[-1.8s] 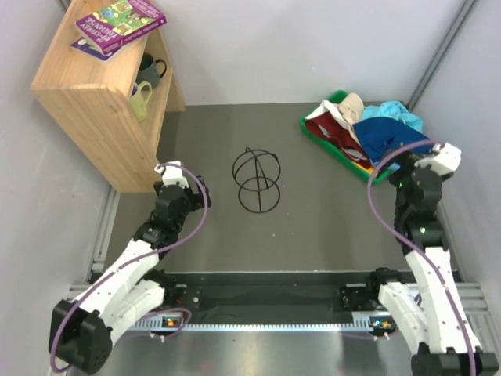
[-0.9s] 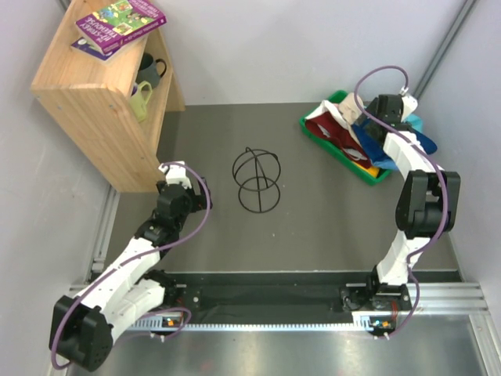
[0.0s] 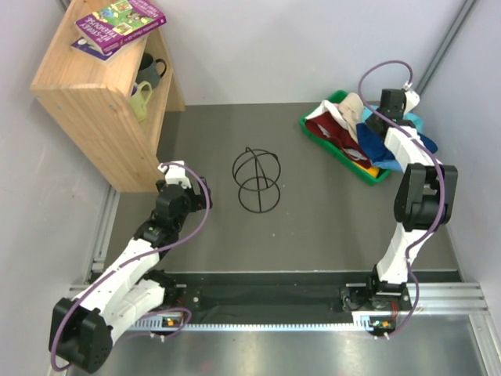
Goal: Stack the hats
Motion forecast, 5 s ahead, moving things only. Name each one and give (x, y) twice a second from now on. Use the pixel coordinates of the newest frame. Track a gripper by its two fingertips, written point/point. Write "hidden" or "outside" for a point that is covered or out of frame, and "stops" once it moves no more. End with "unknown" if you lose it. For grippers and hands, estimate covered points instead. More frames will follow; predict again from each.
dark blue bucket hat: (395, 143) (395, 141) (391, 143) (387, 142) (386, 141) (384, 140) (365, 132) (321, 127) (312, 145) (298, 160) (279, 164)
robot's left gripper: (182, 192)/(208, 190) (182, 191)/(208, 189) (182, 191)/(208, 189) (182, 190)/(208, 188) (182, 190)/(208, 188) (182, 190)/(208, 188) (187, 190)/(213, 190) (192, 189)/(217, 191) (193, 189)/(218, 191) (192, 189)/(217, 191) (189, 188)/(214, 189)
robot's right gripper: (371, 123)/(372, 124) (375, 121)/(375, 121) (376, 129)/(376, 129) (368, 134)/(368, 134) (360, 128)/(364, 130) (356, 128)/(359, 129) (359, 120)/(359, 120) (328, 103)/(328, 103) (316, 138)/(316, 138) (315, 139)/(315, 139) (266, 147)/(266, 147)

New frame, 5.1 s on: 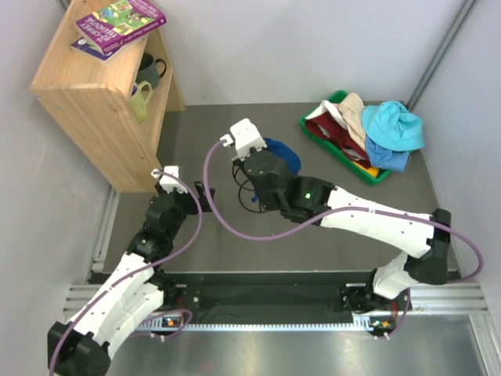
dark blue bucket hat: (274, 164) (257, 164) (249, 169) (250, 172) (253, 176) (253, 180) stops
turquoise bucket hat: (393, 125) (393, 125) (393, 125) (393, 125) (393, 125) (393, 125) (393, 125) (393, 125) (394, 126) (384, 116) (306, 120)
robot's left gripper: (188, 189)/(212, 189) (178, 199)/(202, 192) (171, 203)/(195, 195) (168, 204)/(192, 194) (164, 205)/(189, 195) (161, 204)/(186, 193) (166, 205)/(191, 196) (169, 205)/(193, 196) (169, 206)/(193, 197) (169, 204)/(193, 196) (181, 179)/(204, 173)
robot's right gripper: (253, 149)/(253, 149) (225, 163)/(225, 163) (215, 181)/(215, 181) (214, 189)/(214, 189) (204, 208)/(220, 188) (227, 217)/(242, 192) (332, 117)/(358, 121) (381, 90)/(404, 100) (388, 112)/(390, 113) (390, 86)/(390, 86) (298, 115)/(298, 115)

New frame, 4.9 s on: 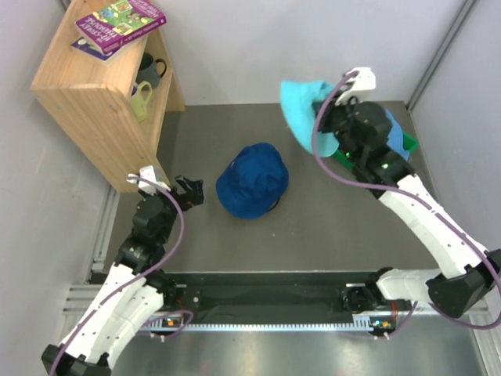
turquoise bucket hat: (312, 114) (260, 159) (256, 163) (252, 169) (247, 171) (250, 171) (251, 171) (249, 171) (249, 172) (252, 174) (254, 171)
robot's left gripper: (177, 187)/(200, 180) (217, 171)/(232, 167) (214, 167)/(223, 164) (222, 168)/(232, 163) (222, 168)/(222, 168) (221, 176)/(221, 176) (219, 176)/(219, 176) (216, 175)/(216, 175) (216, 177)/(216, 177) (222, 177)/(222, 177) (222, 164)/(222, 164)
robot's right gripper: (315, 102)/(315, 102) (262, 147)/(262, 147) (258, 153)/(258, 153) (249, 160)/(249, 160) (238, 175)/(262, 163) (279, 178)/(297, 174) (285, 173)/(297, 169) (281, 174)/(286, 171) (283, 173)/(283, 173) (286, 180)/(286, 180) (282, 189)/(283, 189)

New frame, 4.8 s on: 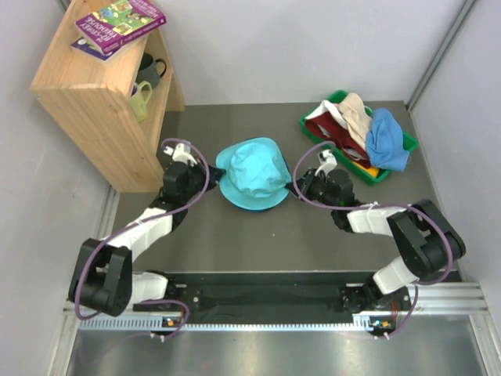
robot's left gripper: (224, 171)/(224, 171) (226, 153)/(226, 153) (229, 149)/(229, 149) (230, 149)/(230, 149) (229, 149)/(229, 149) (228, 150)/(228, 150) (200, 153)/(218, 147) (180, 187)/(202, 179) (184, 191)/(206, 182) stops
robot's right gripper: (285, 185)/(285, 185) (288, 184)/(302, 183) (287, 155)/(299, 152) (279, 146)/(289, 143) (281, 147)/(281, 147) (284, 147)/(284, 147) (291, 147)/(307, 147) (352, 136)/(377, 141) (371, 148)/(392, 155) (396, 146)/(417, 157) (395, 152)/(412, 163)

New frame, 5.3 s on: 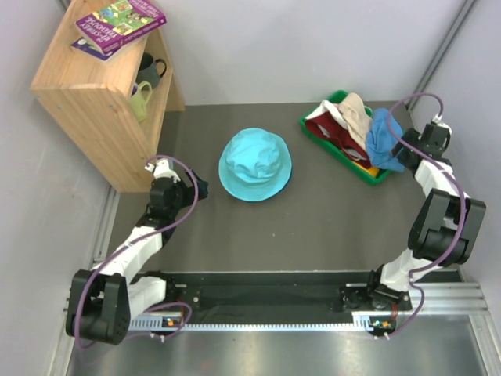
sky blue bucket hat: (387, 142) (385, 140) (357, 134) (273, 128) (248, 114) (248, 111) (250, 87) (249, 118) (252, 140) (255, 145) (254, 147)
robot's left gripper: (185, 191)/(206, 183) (184, 191)/(206, 183) (186, 175)/(207, 169) (212, 153)/(230, 158) (242, 143)/(263, 152) (244, 137)/(244, 137) (239, 109)/(239, 109) (217, 132)/(229, 138) (213, 157)/(238, 171) (207, 168)/(233, 168) (203, 175)/(216, 166)
robot's right gripper: (393, 152)/(407, 162) (389, 155)/(389, 155) (356, 94)/(356, 94) (271, 96)/(271, 96) (249, 76)/(249, 76) (254, 76)/(254, 76) (265, 64)/(265, 64) (264, 119)/(264, 119) (273, 146)/(273, 146) (279, 159)/(279, 159) (277, 160)/(277, 160)

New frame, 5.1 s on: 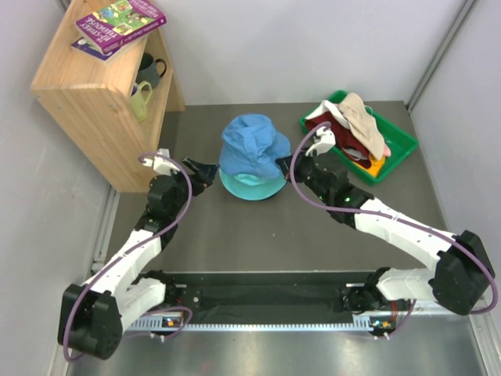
sky blue bucket hat: (254, 147) (254, 147) (253, 147) (252, 149) (253, 154) (252, 156) (252, 156) (255, 158) stops
robot's left gripper: (206, 174)/(218, 165) (220, 172)/(228, 164) (225, 162)/(225, 162) (221, 161)/(221, 161) (219, 169)/(219, 169) (220, 170)/(220, 170) (220, 170)/(220, 170) (222, 170)/(222, 170) (223, 175)/(223, 175) (222, 171)/(222, 171) (214, 164)/(222, 160)
robot's right gripper: (277, 160)/(277, 160) (277, 160)/(277, 160) (277, 160)/(277, 160) (280, 164)/(280, 164) (278, 171)/(290, 171) (282, 153)/(294, 151) (282, 148)/(282, 148) (289, 157)/(289, 157) (291, 161)/(291, 161) (290, 165)/(290, 165) (292, 173)/(308, 175)

